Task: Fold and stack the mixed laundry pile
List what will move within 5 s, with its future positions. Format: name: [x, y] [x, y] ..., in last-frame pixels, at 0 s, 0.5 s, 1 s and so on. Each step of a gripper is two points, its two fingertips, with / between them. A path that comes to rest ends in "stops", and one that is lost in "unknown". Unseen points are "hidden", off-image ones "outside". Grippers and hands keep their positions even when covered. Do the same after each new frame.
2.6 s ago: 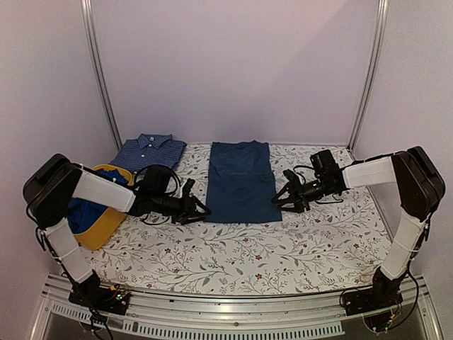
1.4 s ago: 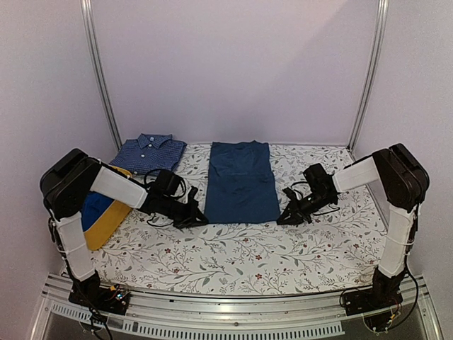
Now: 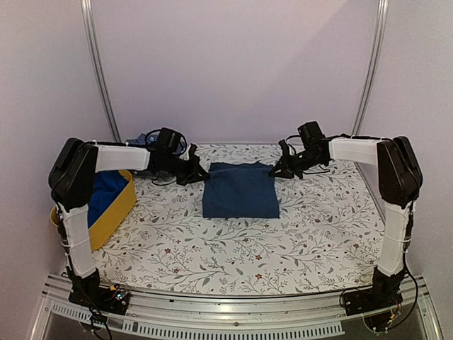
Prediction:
dark blue t-shirt: [241, 191] [242, 204] [243, 218] [244, 217] [246, 213] [248, 209] [250, 208] [250, 208] [251, 204] stops
robot's left gripper: [208, 178]/[208, 178] [211, 204]/[211, 203] [205, 206]/[205, 206] [211, 187]/[211, 186] [212, 189]/[213, 189] [217, 181]/[217, 181] [206, 182]/[217, 175] [223, 173]/[233, 168] [229, 179]/[237, 171] [230, 178]/[240, 172] [236, 224]/[245, 216]
robot's right gripper: [271, 174]/[271, 175] [270, 201]/[270, 201] [281, 204]/[281, 204] [282, 187]/[283, 187] [281, 191]/[281, 191] [287, 183]/[287, 183] [282, 175]/[289, 180] [268, 164]/[275, 173] [266, 174]/[270, 183] [259, 166]/[264, 178] [254, 213]/[260, 225]

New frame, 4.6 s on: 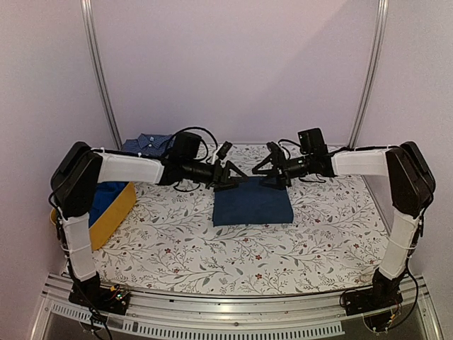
dark blue t-shirt: [252, 201] [253, 202] [255, 203] [256, 203] [256, 203] [259, 205] [260, 208] [260, 214] [292, 207] [345, 189] [375, 166]
robot's left gripper: [237, 185]/[246, 179] [234, 225]/[241, 217] [207, 213]/[219, 205] [273, 176]/[283, 189] [285, 221]/[288, 228] [289, 222]/[289, 222] [289, 223]/[289, 223] [285, 224]/[287, 228] [264, 197]/[277, 213] [251, 205]/[268, 219] [231, 210]/[250, 225]
robot's right gripper: [253, 173]/[259, 185] [257, 214]/[262, 226] [288, 208]/[291, 224] [310, 196]/[315, 211] [311, 205]/[316, 220] [301, 211]/[308, 233] [286, 203]/[290, 220] [281, 209]/[282, 212] [309, 199]/[309, 200] [365, 182]/[366, 182] [367, 150]/[368, 150]

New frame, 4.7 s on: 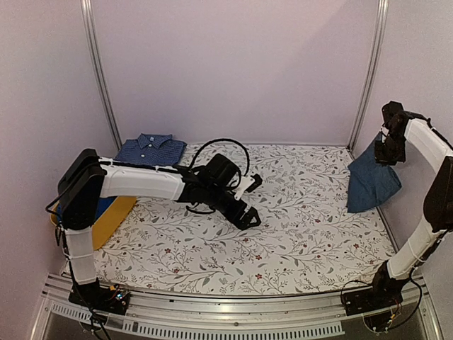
dark blue t-shirt: [372, 178] [352, 173] [292, 195] [268, 204] [269, 207] [267, 213] [262, 220] [260, 216] stops
robot's left gripper: [242, 208]/[259, 224] [216, 205]/[236, 216] [194, 203]/[214, 206] [205, 192]/[225, 192] [252, 214]/[260, 215] [210, 217]/[218, 218] [231, 224]/[238, 225] [207, 219]/[226, 218] [181, 196]/[199, 185] [170, 209]/[187, 194] [168, 213]/[185, 198]
robot's right gripper: [383, 163]/[384, 163] [320, 183]/[321, 183] [250, 208]/[255, 206] [255, 157]/[264, 163] [280, 205]/[287, 209] [270, 229]/[277, 233] [281, 212]/[287, 215] [278, 191]/[284, 194] [230, 211]/[238, 206] [221, 242]/[226, 236] [221, 243]/[223, 239]

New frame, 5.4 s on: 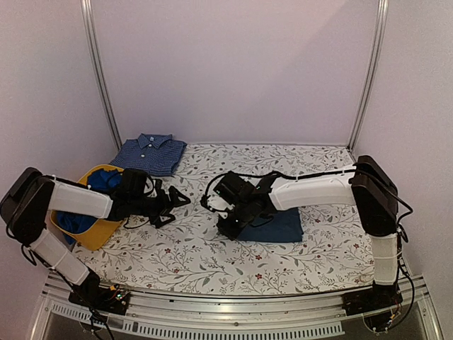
dark blue t-shirt: [260, 215] [260, 215] [260, 215] [254, 208] [241, 194] [217, 175] [201, 164] [187, 149] [174, 143] [161, 141] [153, 150]
robot's left gripper: [175, 218]/[190, 201] [204, 217]/[216, 199] [225, 220]/[232, 207] [230, 216]/[230, 215] [223, 185]/[224, 185] [196, 164]/[197, 164] [183, 150]/[184, 151] [175, 137]/[176, 138] [161, 128]/[162, 128] [147, 130]/[148, 130] [136, 147]/[137, 147]
robot's right gripper: [223, 231]/[224, 230] [222, 224]/[223, 223] [218, 220]/[219, 219] [214, 222]/[218, 218] [245, 203]/[258, 195] [264, 206]/[278, 200] [263, 206]/[278, 201] [263, 204]/[277, 199] [260, 203]/[275, 198] [256, 203]/[271, 198] [255, 204]/[269, 199]

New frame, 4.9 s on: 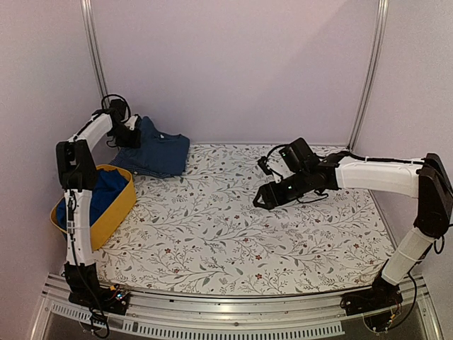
bright blue garment: [90, 203] [90, 203] [90, 203] [90, 203] [90, 203] [90, 198] [108, 166] [160, 101] [225, 178] [249, 223] [249, 223]
robot's left gripper: [138, 146]/[139, 146] [133, 149]/[134, 149] [114, 146]/[128, 147] [92, 113]/[115, 108] [93, 191]/[115, 178] [98, 209]/[108, 202] [78, 137]/[78, 136] [133, 48]/[134, 47] [223, 135]/[227, 133] [186, 183]/[204, 180] [168, 243]/[185, 238]
robot's right gripper: [254, 204]/[269, 199] [254, 203]/[269, 198] [254, 205]/[268, 199] [262, 193]/[278, 189] [281, 177]/[299, 174] [286, 182]/[305, 179] [288, 180]/[307, 177] [291, 176]/[310, 175] [312, 174]/[331, 176] [304, 195]/[317, 196] [263, 247]/[277, 238]

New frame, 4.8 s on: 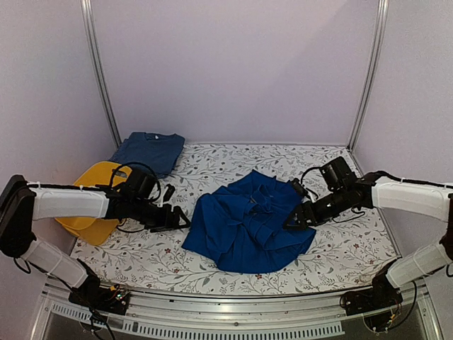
bright blue garment: [249, 223] [249, 223] [248, 223] [249, 213] [261, 207] [271, 201] [271, 191] [267, 187] [266, 182] [260, 182] [254, 191]
robot's left gripper: [174, 227]/[190, 225] [175, 242]/[191, 236] [185, 243]/[196, 239] [190, 245]/[193, 244] [205, 246]/[205, 245] [251, 172]/[251, 172] [261, 161]/[262, 161] [251, 154]/[251, 154] [239, 155]/[242, 149] [180, 201]/[194, 192] [206, 219]/[226, 227]
robot's right gripper: [283, 226]/[296, 224] [253, 271]/[266, 255] [253, 270]/[254, 268] [276, 180]/[277, 180] [282, 179]/[297, 179] [271, 187]/[283, 184] [268, 199]/[288, 187] [273, 207]/[288, 196] [269, 173]/[271, 172] [253, 115]/[254, 115] [263, 134]/[265, 133]

